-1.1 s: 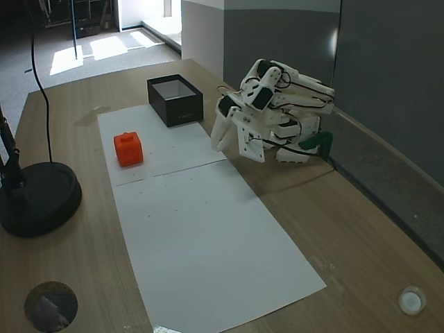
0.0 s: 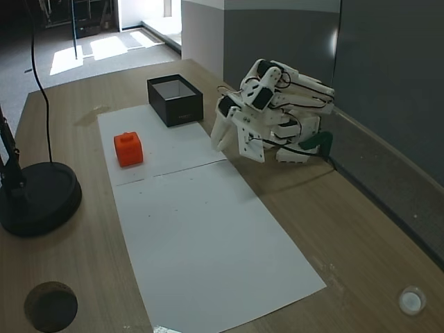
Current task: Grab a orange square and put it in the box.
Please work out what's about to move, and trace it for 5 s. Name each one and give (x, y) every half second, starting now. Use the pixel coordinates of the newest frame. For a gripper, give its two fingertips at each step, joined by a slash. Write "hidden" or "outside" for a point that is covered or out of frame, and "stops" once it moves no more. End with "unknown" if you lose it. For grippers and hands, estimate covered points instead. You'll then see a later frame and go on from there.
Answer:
orange cube: (128, 149) (128, 149) (128, 149) (128, 149) (128, 149) (129, 135) (130, 100) (132, 65) (150, 65) (166, 81) (168, 90)
white gripper: (213, 148)/(218, 151) (211, 147)/(216, 150) (174, 112)/(186, 125) (148, 114)/(166, 125) (122, 116)/(145, 125) (109, 108)/(134, 116) (116, 84)/(136, 91) (122, 60)/(137, 67) (142, 63)/(156, 70) (157, 80)/(171, 85) (143, 61)/(160, 64)

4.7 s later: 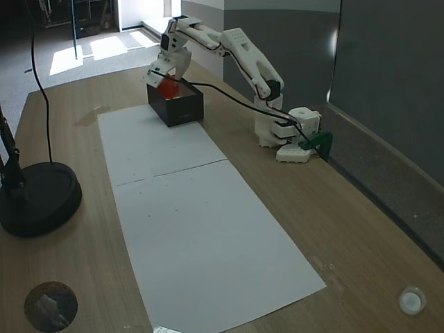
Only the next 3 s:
white gripper: (159, 85)/(174, 89) (133, 45)/(150, 48) (152, 15)/(162, 18) (201, 6)/(201, 10) (226, 19)/(226, 24) (210, 46)/(209, 52) (191, 71)/(191, 77)

